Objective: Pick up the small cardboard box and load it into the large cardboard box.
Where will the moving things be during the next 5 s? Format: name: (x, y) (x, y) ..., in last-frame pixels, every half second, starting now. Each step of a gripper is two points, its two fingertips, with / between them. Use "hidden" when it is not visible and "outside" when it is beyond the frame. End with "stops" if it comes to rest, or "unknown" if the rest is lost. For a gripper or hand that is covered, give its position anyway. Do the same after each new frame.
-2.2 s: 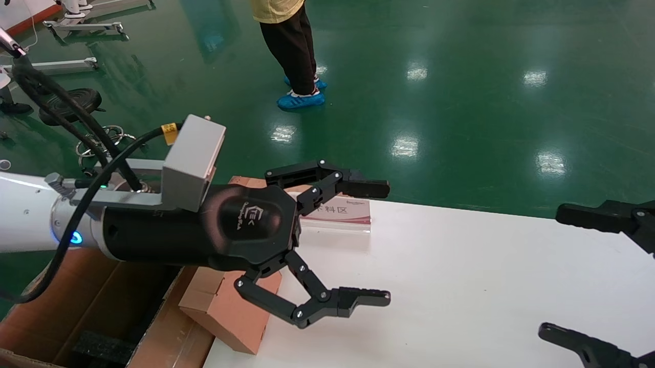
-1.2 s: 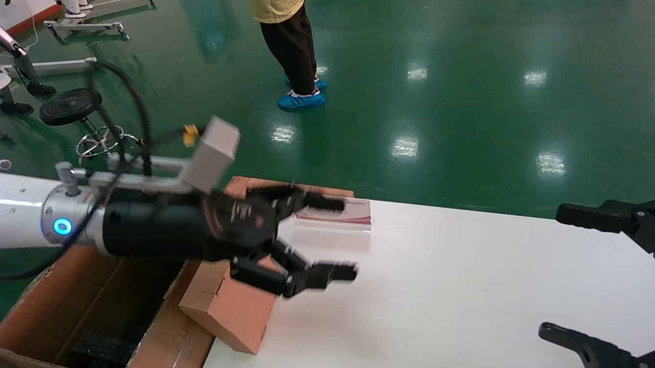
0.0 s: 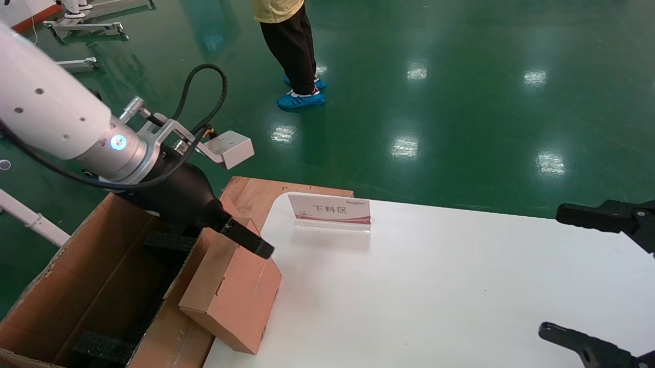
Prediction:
small cardboard box: (233, 287) (233, 287) (233, 287) (233, 287) (233, 287) (233, 287) (233, 287) (232, 286) (229, 274) (228, 211) (189, 113)
robot's left gripper: (279, 255)/(251, 228) (261, 263)/(231, 237) (252, 273)/(222, 247) (246, 284)/(217, 259) (242, 295)/(213, 269) (243, 296)/(215, 270) (242, 296)/(214, 271) (240, 295)/(217, 275) (236, 288)/(224, 277) (245, 208)/(235, 199) (199, 119)/(186, 108)

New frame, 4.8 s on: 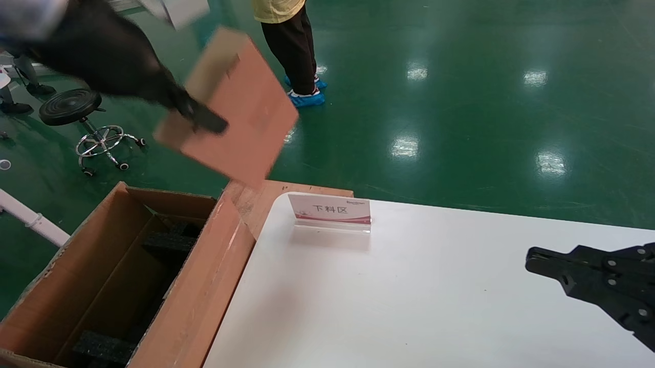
small cardboard box: (228, 108) (111, 123) (101, 183) (91, 243) (87, 267) (76, 286) (64, 292) (56, 289) (48, 286) (45, 284) (49, 279)
robot's left gripper: (227, 131)/(215, 121) (134, 150)/(119, 139) (102, 212)/(87, 204) (101, 252)/(88, 246) (98, 277)/(86, 270) (84, 294)/(73, 287) (66, 292)/(55, 284) (56, 292)/(45, 284) (55, 291)/(45, 283) (55, 287)/(44, 279) (64, 281)/(53, 274)

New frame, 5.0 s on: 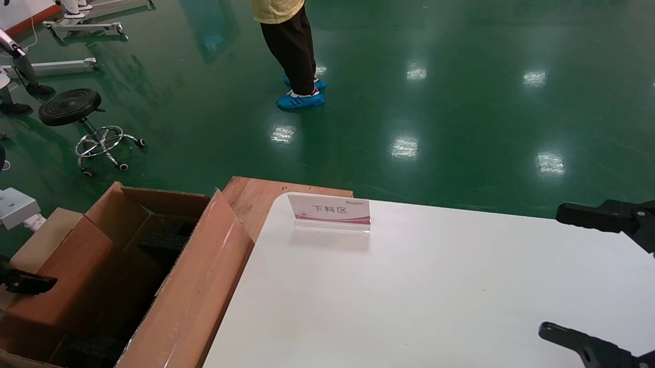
small cardboard box: (49, 279) (64, 265) (76, 255) (85, 261) (81, 268) (82, 271) (143, 305) stops
robot's left gripper: (64, 281)/(53, 274) (69, 266)/(61, 259) (78, 255)/(71, 250) (80, 265)/(73, 260) (77, 271)/(69, 265) (79, 273)/(65, 263) (92, 268)/(68, 249) (151, 210)/(129, 180) (187, 178)/(168, 143) (244, 196)/(231, 158) (312, 230)/(305, 183)

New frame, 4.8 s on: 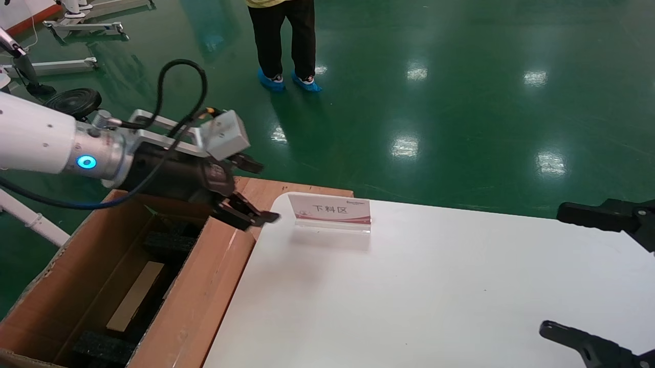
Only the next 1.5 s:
robot's left gripper: (285, 215)/(276, 173) (350, 254)/(346, 198) (393, 293)/(394, 210) (392, 307)/(395, 205)

